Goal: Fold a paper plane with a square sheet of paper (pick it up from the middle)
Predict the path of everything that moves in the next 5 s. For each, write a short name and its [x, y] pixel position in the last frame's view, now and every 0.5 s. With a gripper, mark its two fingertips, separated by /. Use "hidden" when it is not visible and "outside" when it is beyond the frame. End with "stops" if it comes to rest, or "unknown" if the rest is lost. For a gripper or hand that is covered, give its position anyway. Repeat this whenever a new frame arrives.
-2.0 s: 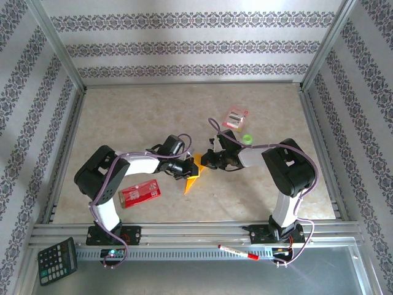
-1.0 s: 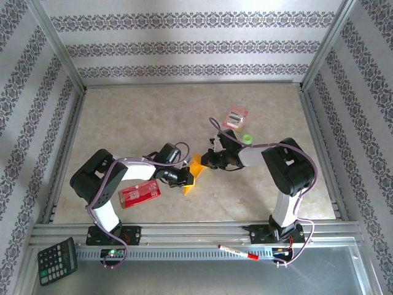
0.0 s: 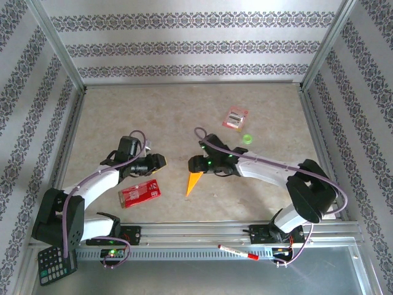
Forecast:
robot's left gripper: [162, 167]/[167, 164] [160, 167]/[167, 164] [161, 169]/[167, 165] [161, 168]/[168, 164] [169, 172]/[175, 168] [183, 168]/[190, 164] [185, 167]/[192, 163] [180, 173]/[188, 169] [185, 167]/[193, 163] [187, 167]/[194, 164] [189, 165]/[189, 165]
robot's right gripper: [192, 166]/[204, 166] [191, 168]/[208, 167] [201, 168]/[209, 168] [198, 165]/[198, 165] [199, 168]/[199, 168] [198, 167]/[198, 167] [197, 165]/[197, 165] [198, 167]/[198, 167] [198, 167]/[198, 167] [199, 166]/[199, 166] [203, 167]/[203, 167]

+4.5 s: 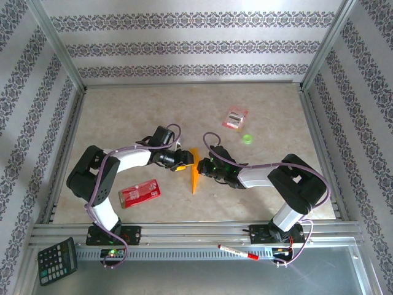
orange paper plane: [193, 167] [195, 165] [197, 163] [197, 163] [192, 164] [191, 164] [194, 166] [205, 165] [203, 165] [201, 163] [200, 161]
robot's left gripper: [187, 167]/[194, 164] [189, 165]/[189, 165] [187, 162]/[188, 162] [186, 165]/[190, 162] [182, 160]/[189, 156] [167, 158]/[174, 153] [166, 163]/[173, 158] [185, 170]/[192, 166] [194, 160]/[201, 157] [196, 162]/[197, 162] [189, 163]/[189, 162]
robot's right gripper: [199, 166]/[199, 166] [203, 167]/[203, 167] [207, 164]/[207, 164] [206, 160]/[210, 162] [209, 156]/[214, 158] [186, 163]/[196, 163] [198, 162]/[201, 162] [209, 165]/[209, 165] [207, 164]/[207, 164] [206, 164]/[207, 164] [211, 164]/[212, 164]

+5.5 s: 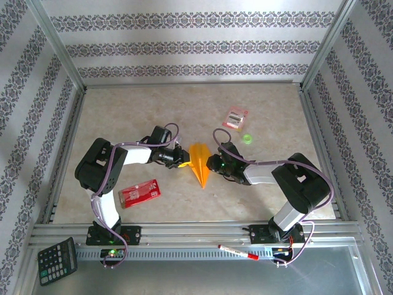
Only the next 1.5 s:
robot's left gripper: [189, 163]/[191, 162] [188, 163]/[194, 160] [180, 154]/[187, 150] [124, 132]/[143, 125]
robot's right gripper: [209, 163]/[211, 164] [206, 161]/[211, 164] [210, 153]/[217, 157] [247, 124]/[270, 129]

